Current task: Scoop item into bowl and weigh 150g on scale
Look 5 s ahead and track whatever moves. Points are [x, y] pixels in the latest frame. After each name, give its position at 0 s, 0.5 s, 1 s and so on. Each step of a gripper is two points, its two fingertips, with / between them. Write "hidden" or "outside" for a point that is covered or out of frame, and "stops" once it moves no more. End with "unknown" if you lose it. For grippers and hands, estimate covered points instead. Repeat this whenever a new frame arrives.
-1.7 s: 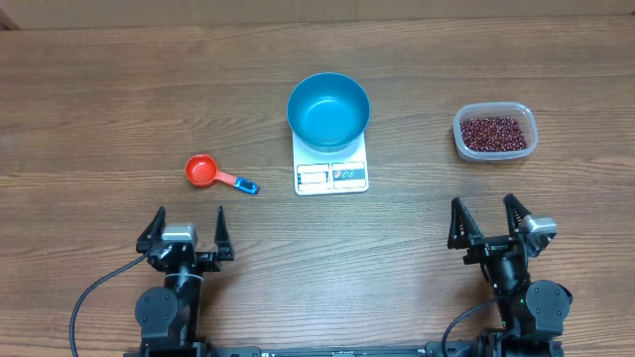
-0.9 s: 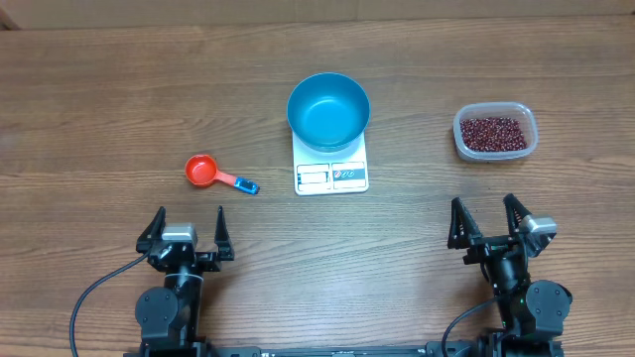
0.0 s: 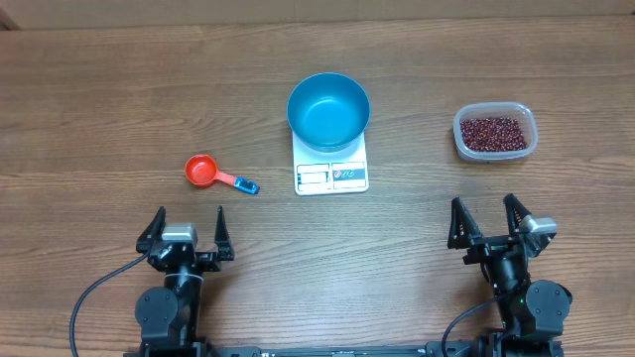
red scoop with blue handle tip: [217, 175] [217, 175] [217, 175] [217, 175] [217, 175] [217, 175] [217, 175] [217, 175] [214, 183] [200, 170] [199, 165]
robot's left gripper: [165, 209]/[219, 209] [160, 201]/[217, 202] [135, 205]/[199, 202] [97, 194]/[169, 182] [175, 181]/[231, 180] [157, 215]/[196, 175] [173, 212]/[198, 173] [188, 200]/[201, 178] [195, 186]/[196, 185] [157, 170]/[158, 169] [168, 177]/[168, 177]
robot's right gripper: [456, 200]/[504, 196] [456, 200]/[504, 196] [456, 200]/[504, 196] [456, 200]/[504, 196] [457, 200]/[504, 196] [457, 200]/[504, 196] [456, 200]/[504, 196] [457, 200]/[504, 196] [457, 200]/[504, 196] [457, 200]/[504, 196] [443, 207]/[483, 197]

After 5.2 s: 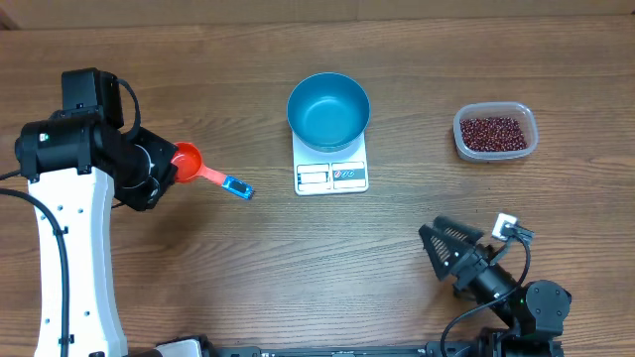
red scoop with blue handle tip: [203, 170] [231, 174] [273, 165] [282, 171] [290, 177] [300, 180] [312, 179] [324, 178] [326, 182] [327, 187] [307, 191]
robot's left gripper: [173, 177]/[173, 177] [204, 177]/[204, 177] [242, 165]/[243, 164] [242, 174]/[243, 173] [261, 183]/[261, 183] [263, 185]/[264, 185] [281, 186]/[281, 186] [293, 183]/[293, 182] [293, 189]/[293, 189] [296, 191]/[296, 191] [284, 207]/[285, 207]
robot's right gripper: [421, 229]/[435, 219] [410, 249]/[419, 233] [416, 242]/[429, 223] [408, 199]/[418, 198] [319, 209]/[331, 211] [312, 193]/[325, 207] [316, 189]/[323, 201] [312, 196]/[322, 211] [311, 197]/[323, 213] [313, 203]/[321, 214] [316, 196]/[323, 207]

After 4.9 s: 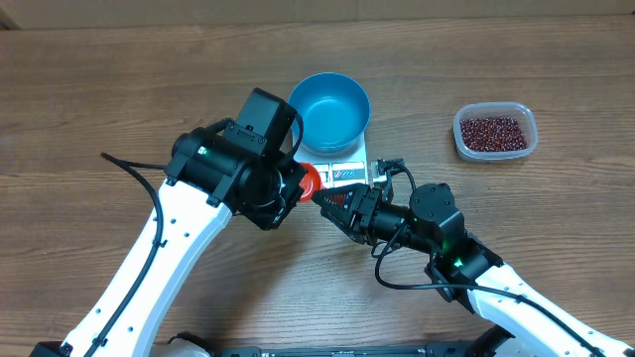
red scoop with blue handle tip: [327, 190] [251, 194] [227, 200] [254, 210] [269, 210] [271, 216] [276, 221] [277, 215] [285, 212] [291, 215] [292, 217]
robot's left gripper: [294, 201]/[294, 201] [228, 205]/[228, 205] [189, 214]/[189, 214] [232, 228]/[232, 227] [245, 222]/[245, 222] [245, 230]/[245, 229] [252, 244]/[252, 243] [252, 232]/[252, 231] [258, 229]/[258, 228] [266, 230]/[266, 230] [267, 235]/[267, 234]
robot's right gripper: [315, 197]/[323, 209] [315, 199]/[325, 203] [318, 206]/[334, 209] [311, 211]/[335, 213] [313, 202]/[327, 212] [303, 206]/[319, 210] [300, 212]/[318, 214] [301, 211]/[318, 213] [300, 215]/[316, 217] [287, 228]/[303, 227] [292, 216]/[304, 216]

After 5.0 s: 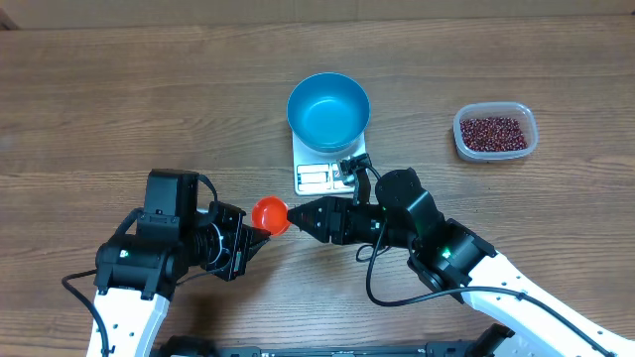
red scoop with blue handle tip: [292, 217] [292, 218] [296, 222] [300, 226] [352, 223] [416, 217] [429, 207] [436, 202] stops
robot's left gripper: [267, 234]/[267, 234] [265, 235]/[265, 234] [263, 236]/[264, 234] [240, 249]/[249, 206] [231, 260]/[242, 207] [230, 267]/[241, 219] [250, 211]/[251, 211] [335, 187]/[335, 187] [331, 177]/[331, 177] [336, 174]/[336, 174] [338, 173]/[338, 173]
robot's right gripper: [292, 216]/[304, 216] [294, 218]/[299, 218] [297, 219]/[297, 219] [301, 225]/[301, 225] [343, 234]/[343, 234] [418, 223]/[418, 223] [433, 215]/[433, 215] [439, 209]/[439, 209] stops

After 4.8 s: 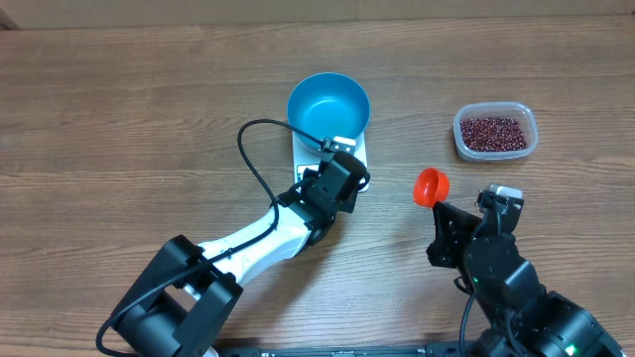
red scoop with blue handle tip: [437, 200] [437, 199] [437, 199] [437, 199] [437, 199] [436, 196] [436, 189] [425, 168] [421, 163] stops
robot's left gripper: [338, 173]/[338, 173] [338, 177]/[338, 177] [334, 167]/[334, 168] [339, 172]/[339, 172] [339, 172]/[339, 172] [339, 173]/[339, 173] [327, 179]/[339, 184] [303, 176]/[303, 176] [337, 194]/[337, 194] [340, 180]/[340, 181] [340, 173]/[340, 174]
robot's right gripper: [439, 208]/[439, 208] [439, 207]/[439, 207] [439, 207]/[439, 207] [439, 207]/[439, 207] [439, 207]/[439, 207] [438, 206]/[438, 206] [438, 202]/[438, 202] [432, 176]/[432, 176] [423, 172]/[423, 172] stops

